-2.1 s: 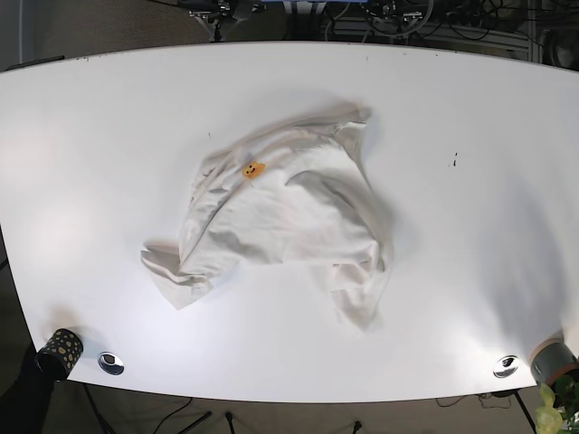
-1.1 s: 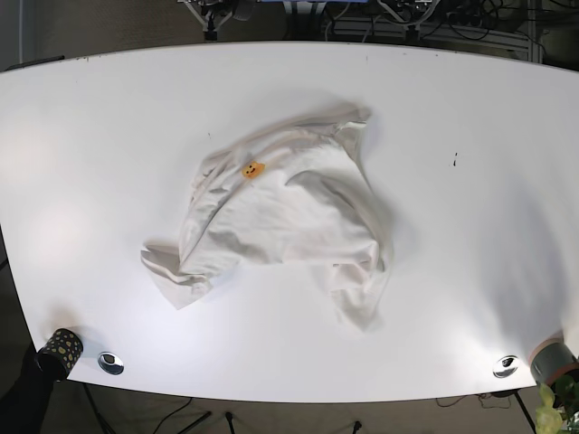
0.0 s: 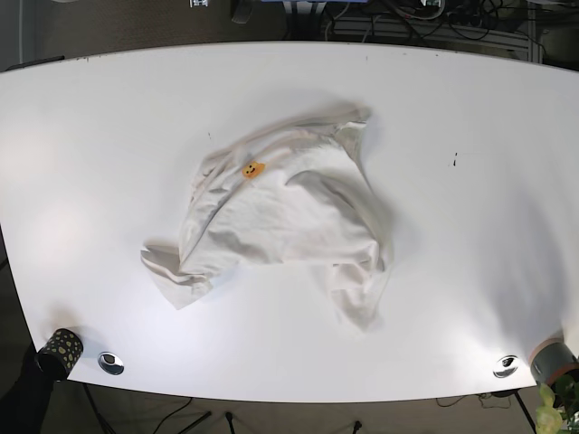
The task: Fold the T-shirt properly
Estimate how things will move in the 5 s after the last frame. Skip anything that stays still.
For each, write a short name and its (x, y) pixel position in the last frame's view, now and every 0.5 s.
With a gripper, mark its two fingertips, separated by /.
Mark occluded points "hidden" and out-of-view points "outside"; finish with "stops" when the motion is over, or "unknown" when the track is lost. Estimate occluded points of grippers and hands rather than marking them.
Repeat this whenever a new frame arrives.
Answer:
robot's left gripper: outside outside (477, 13)/(473, 13) (479, 59)/(475, 59) (461, 121)/(457, 120) (438, 162)/(434, 161) (453, 166)/(447, 165) (470, 167)/(440, 164) (472, 174)/(443, 172) stops
robot's right gripper: outside outside outside (215, 39)/(215, 39) (230, 82)/(211, 83) (264, 113)/(224, 116) (238, 167)/(203, 170) (196, 196)/(166, 196) (199, 173)/(184, 171) (209, 181)/(194, 179) (216, 187)/(204, 185)

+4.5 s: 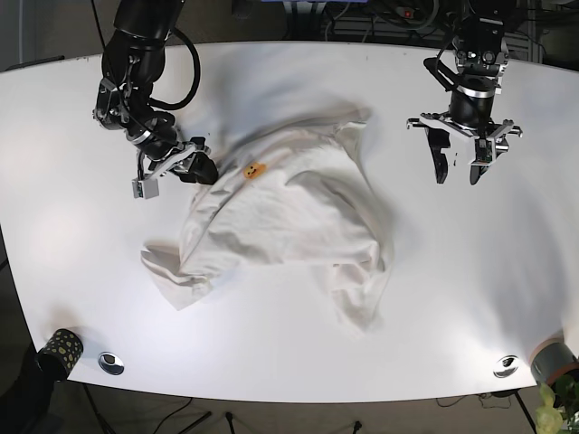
white printed T-shirt: (286, 213) (283, 208) (281, 204) (274, 196) (266, 186) (262, 183) (260, 183) (263, 184) (270, 186) (280, 186) (283, 186)
robot's left gripper: (472, 175)/(443, 173) (473, 176)/(444, 174) (478, 196)/(448, 195) (476, 223)/(447, 223) (427, 247)/(398, 243) (394, 278)/(368, 273) (361, 283)/(335, 279) (366, 272)/(364, 272) (451, 233)/(448, 232) (506, 203)/(473, 202) (494, 227)/(463, 229)
robot's right gripper: (209, 181)/(194, 179) (216, 187)/(204, 185) (208, 173)/(206, 173) (185, 152)/(183, 152) (179, 151)/(176, 151) (179, 155)/(177, 155) (179, 158)/(176, 158) (178, 165)/(176, 165) (179, 168)/(176, 168) (190, 170)/(188, 170) (197, 170)/(194, 170)

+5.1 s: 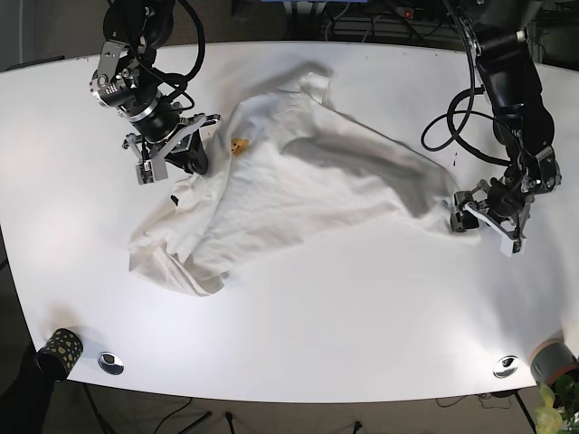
white printed T-shirt: (283, 186) (284, 186) (287, 191) (298, 213) (323, 276) (350, 376) (335, 349) (320, 282) (321, 223) (342, 179) (347, 164)
robot's left gripper: (491, 228)/(460, 231) (474, 239)/(448, 242) (464, 239)/(463, 239) (496, 268)/(494, 267) (520, 361)/(519, 361) outside (541, 381)/(540, 381) (517, 254)/(516, 254) (533, 180)/(532, 180) (554, 119)/(553, 118) (565, 113)/(537, 109)
robot's right gripper: (198, 170)/(195, 170) (197, 170)/(194, 170) (196, 167)/(193, 168) (157, 217)/(154, 217) (142, 321)/(140, 321) outside (123, 352)/(121, 353) (140, 218)/(138, 219) (157, 163)/(155, 163) (171, 113)/(169, 113) (173, 128)/(148, 130)

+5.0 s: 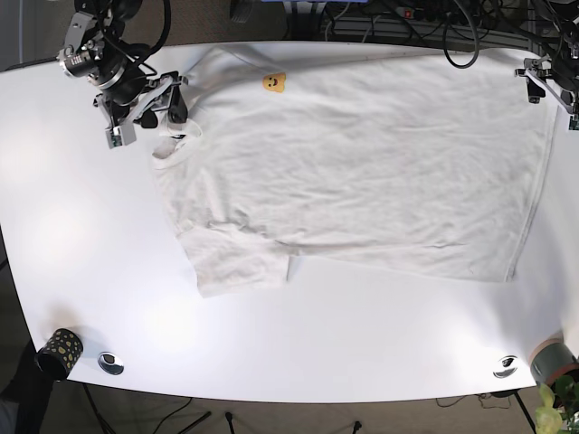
white printed T-shirt: (347, 164) (347, 164) (347, 164) (347, 164) (347, 164) (347, 164) (347, 164) (347, 163) (346, 156) (350, 193) (350, 307)
robot's left gripper: (565, 113)/(537, 109) (575, 185)/(545, 181) (573, 222)/(545, 220) (568, 227)/(542, 229) (521, 248)/(496, 249) (537, 237)/(513, 240) (531, 238)/(507, 240) (497, 239)/(496, 239) (504, 228)/(503, 228) (521, 276)/(520, 276) (550, 386)/(549, 385)
robot's right gripper: (173, 128)/(148, 130) (159, 192)/(137, 189) (169, 200)/(150, 194) (186, 196)/(180, 195) (179, 195)/(178, 194) (180, 195)/(178, 195) (179, 195)/(178, 195) (178, 196)/(177, 196) (172, 212)/(171, 212) (148, 268)/(147, 268) (127, 393)/(126, 393)

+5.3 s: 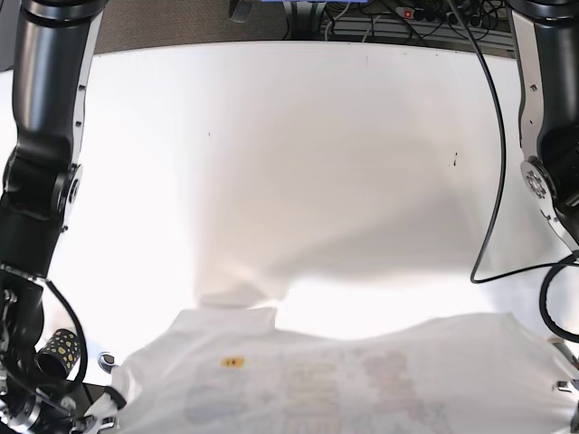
white printed T-shirt: (339, 384) (344, 363) (327, 268) (330, 235) (329, 217) (329, 217) (329, 217) (318, 223) (308, 230) (310, 228) (312, 227)
robot's left gripper: outside (560, 381)/(559, 380) (535, 267)/(534, 266) (537, 205)/(536, 205) (548, 180)/(522, 172) (554, 199)/(527, 194) (523, 199)/(497, 192) (528, 185)/(504, 179) (522, 192)/(498, 184) (541, 199)/(515, 193) (543, 189)/(517, 185)
robot's right gripper: outside (127, 398)/(126, 398) (148, 246)/(147, 246) (161, 181)/(160, 181) (168, 145)/(151, 149) (164, 169)/(141, 173) (200, 173)/(179, 178) (168, 187)/(167, 187) (153, 195)/(131, 195) (137, 175)/(109, 174) (150, 160)/(124, 156)

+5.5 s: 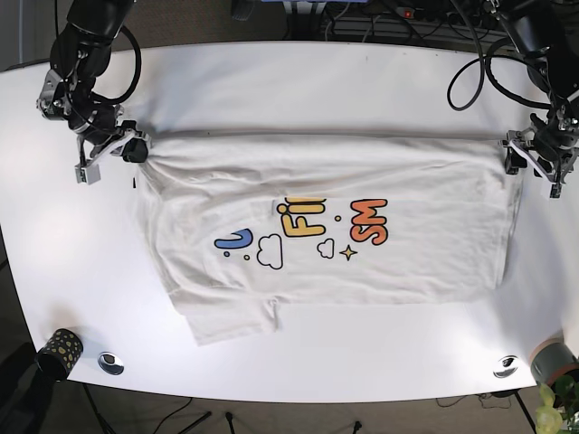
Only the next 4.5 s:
white printed T-shirt: (314, 225) (314, 226) (316, 207) (325, 163) (325, 157) stops
robot's left gripper: (537, 178)/(512, 175) (517, 174)/(511, 173) (517, 150)/(513, 149) (530, 111)/(526, 110) (545, 119)/(518, 108) (559, 182)/(531, 171) (564, 216)/(536, 206) (565, 221)/(536, 214) (571, 217)/(543, 218) (534, 238)/(509, 242)
robot's right gripper: (139, 159)/(137, 159) (137, 167)/(134, 167) (137, 143)/(134, 143) (143, 96)/(140, 96) (151, 105)/(130, 108) (151, 155)/(122, 156) (153, 205)/(127, 202) (173, 244)/(148, 243) (200, 242)/(177, 241) (197, 241)/(194, 241)

